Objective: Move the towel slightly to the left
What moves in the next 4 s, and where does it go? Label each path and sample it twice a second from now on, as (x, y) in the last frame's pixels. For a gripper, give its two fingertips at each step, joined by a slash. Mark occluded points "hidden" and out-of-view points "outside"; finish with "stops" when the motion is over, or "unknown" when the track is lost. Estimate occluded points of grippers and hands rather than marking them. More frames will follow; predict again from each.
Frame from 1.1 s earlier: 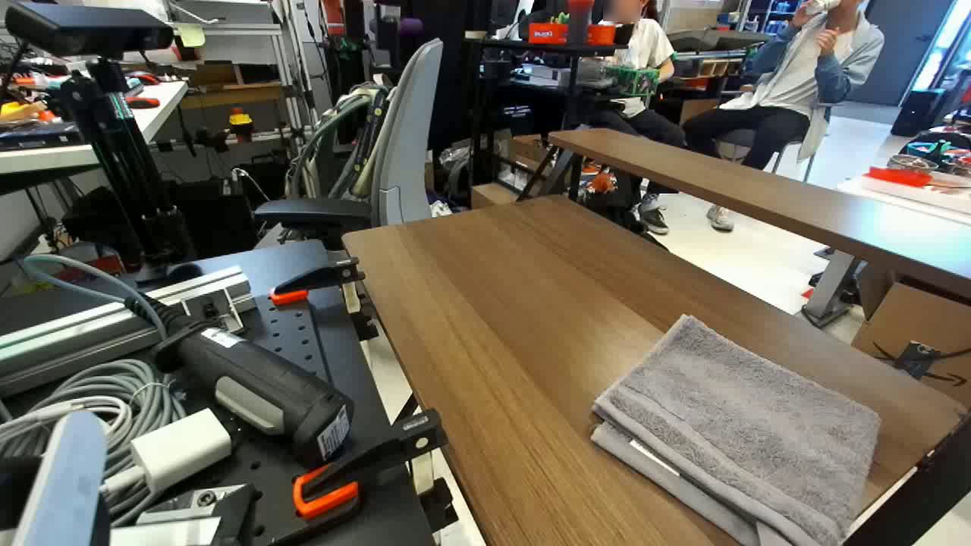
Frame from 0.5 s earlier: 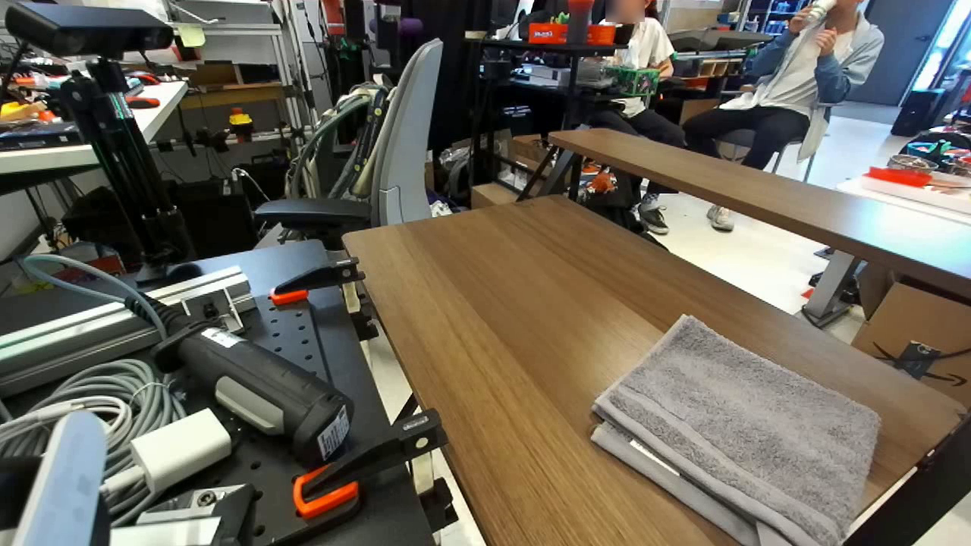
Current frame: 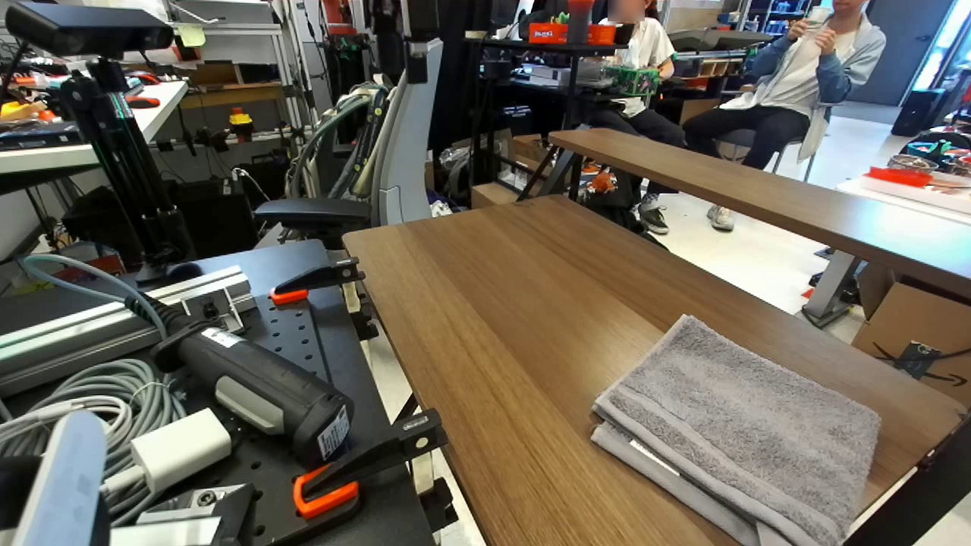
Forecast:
folded gray towel: (743, 429) (743, 429) (743, 429) (743, 429) (743, 429) (743, 429) (743, 429) (709, 416) (605, 376)
gripper: (419, 82)/(393, 73) (478, 159)/(455, 146) (592, 182)/(563, 163) (716, 217)/(672, 189) (830, 298)/(761, 245) (775, 440)/(731, 354) (741, 507)/(709, 414) (706, 496)/(677, 409) (599, 439)/(577, 368)

